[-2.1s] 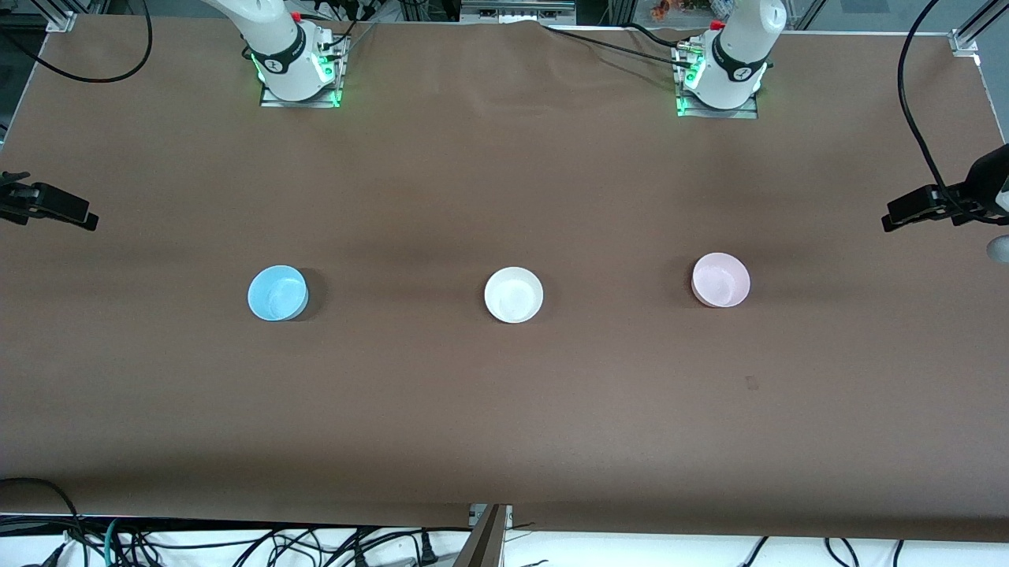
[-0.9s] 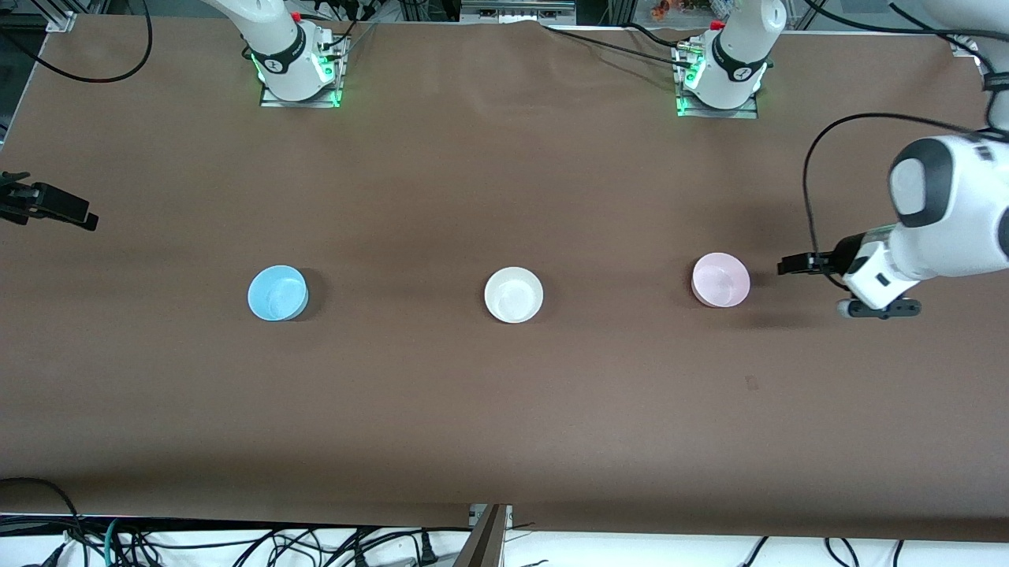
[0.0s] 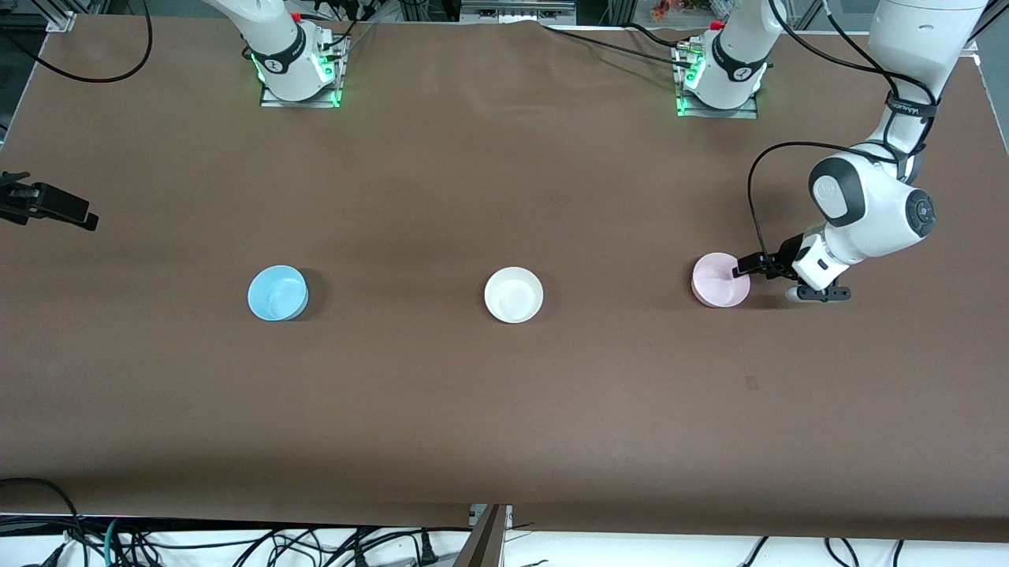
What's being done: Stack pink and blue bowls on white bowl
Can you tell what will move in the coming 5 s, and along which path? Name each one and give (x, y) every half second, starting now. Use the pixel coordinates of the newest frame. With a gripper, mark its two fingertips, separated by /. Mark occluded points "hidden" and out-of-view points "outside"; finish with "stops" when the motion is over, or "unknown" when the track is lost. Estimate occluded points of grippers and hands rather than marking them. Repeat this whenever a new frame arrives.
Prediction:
pink bowl: (721, 280) (721, 280) (714, 290) (648, 308) (574, 310) (529, 295) (519, 289) stops
robot's left gripper: (735, 275)/(767, 275) (732, 282)/(744, 281) (739, 294)/(739, 294) (665, 305)/(666, 305) (589, 306)/(590, 306) (549, 292)/(550, 291) (543, 288)/(544, 288) (542, 289)/(544, 289) (538, 288)/(543, 287) (527, 299)/(559, 291) (615, 310)/(658, 304)

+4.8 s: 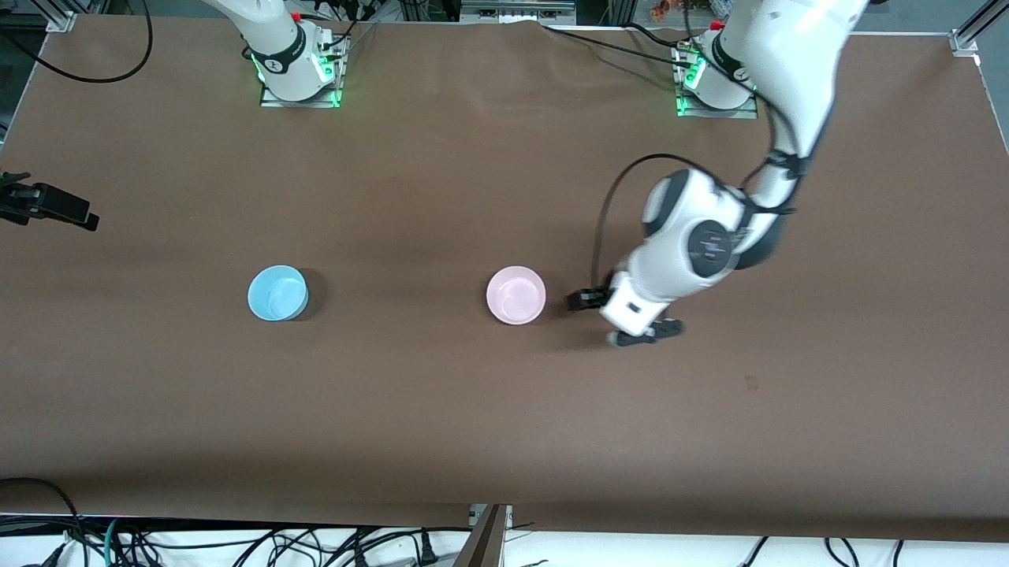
blue bowl: (277, 293) (277, 293) (277, 293) (277, 293) (277, 293) (277, 293) (277, 293) (277, 293) (278, 293) (295, 298) (311, 303)
robot's left gripper: (570, 307)/(611, 299) (746, 315)/(792, 309) (871, 272)/(924, 265) (885, 236)/(949, 232) (880, 233)/(943, 229) (883, 236)/(947, 231) stops
robot's right gripper: (31, 218)/(93, 224) (77, 245)/(134, 248) (172, 323)/(224, 324) (203, 325)/(249, 328) (214, 313)/(257, 316) (227, 290)/(268, 291) (228, 288)/(269, 288) (227, 291)/(268, 290) (237, 294)/(262, 293) (249, 295)/(251, 295) (261, 300)/(262, 300)

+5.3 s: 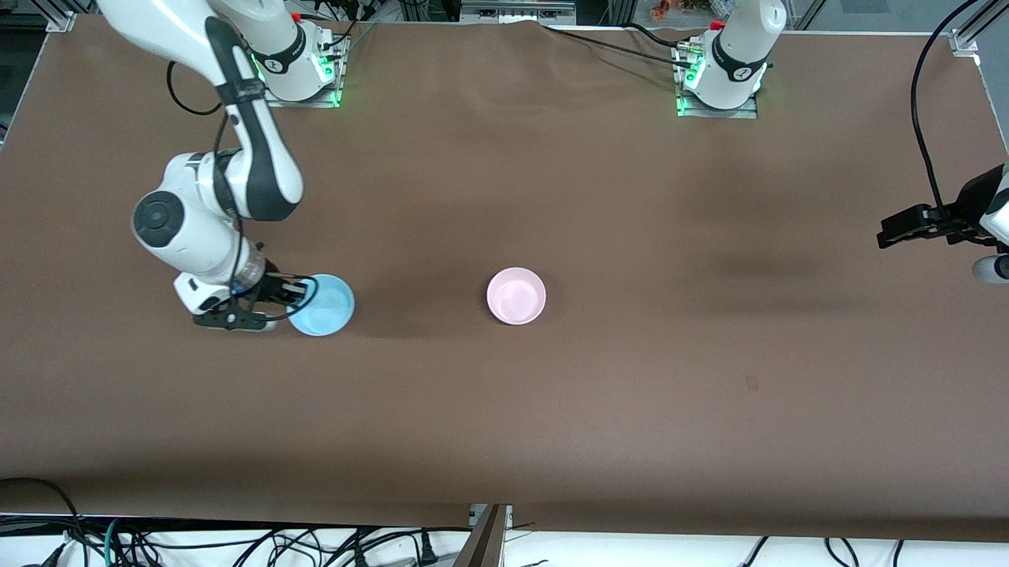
blue bowl: (320, 306) (415, 296) (482, 291) (505, 294) (517, 293) stops
robot's right gripper: (295, 305)/(297, 305) (385, 297)/(387, 298) (454, 285)/(456, 285) (480, 292)/(481, 292) (489, 289)/(490, 289) (492, 288)/(493, 288) (493, 292)/(495, 292) (490, 293)/(511, 298) (460, 290)/(483, 297) (294, 249)/(331, 254) (99, 213)/(158, 224)

